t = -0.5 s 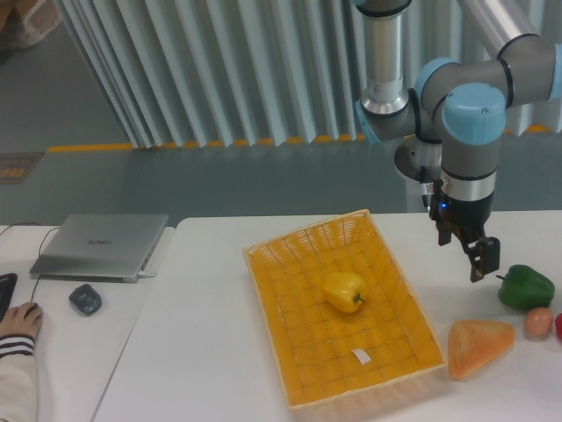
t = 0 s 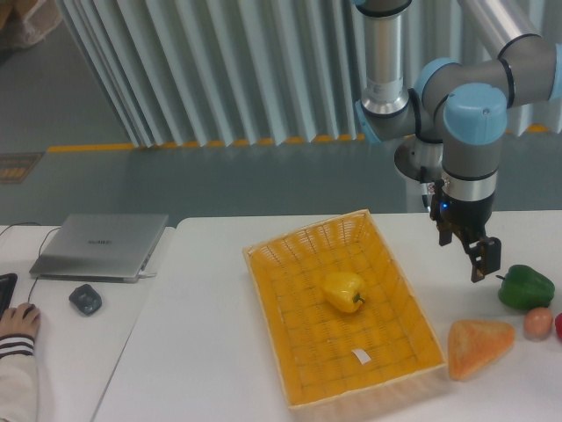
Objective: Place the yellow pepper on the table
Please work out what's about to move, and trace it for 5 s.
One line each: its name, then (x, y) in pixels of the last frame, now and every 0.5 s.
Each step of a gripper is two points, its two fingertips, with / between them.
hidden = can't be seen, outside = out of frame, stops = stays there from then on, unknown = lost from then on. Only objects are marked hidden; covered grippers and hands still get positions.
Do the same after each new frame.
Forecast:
gripper: (478, 279)/(447, 246) (476, 282)/(446, 250) (466, 290)/(433, 260) (453, 289)/(413, 262) (415, 289)/(375, 264) (382, 297)/(354, 270) (361, 303)/(339, 276) (338, 305)/(336, 272) (336, 302)/(343, 267) (342, 304)/(349, 268) (346, 303)/(349, 278)

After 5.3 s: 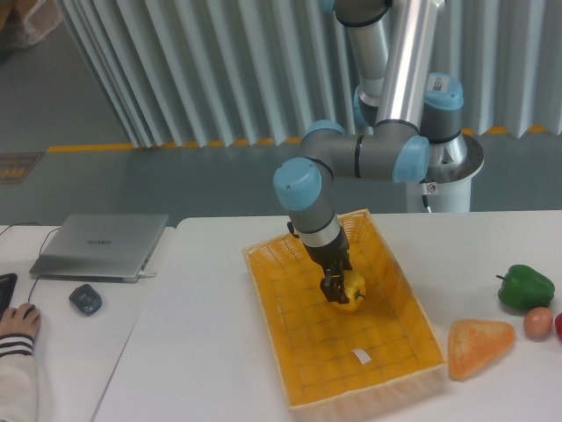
yellow bell pepper: (345, 289) (354, 276) (383, 286) (414, 289) (433, 281) (453, 273) (462, 270) (464, 277) (459, 285) (452, 289) (448, 288)
gripper: (346, 299)/(348, 278) (356, 286)/(354, 266) (391, 294)/(379, 276) (440, 289)/(420, 274) (461, 280)/(439, 264) (481, 275)/(458, 259) (482, 273)/(463, 255) (490, 284)/(469, 264) (478, 291)/(457, 270) (474, 297)/(451, 272) (479, 299)/(448, 266)

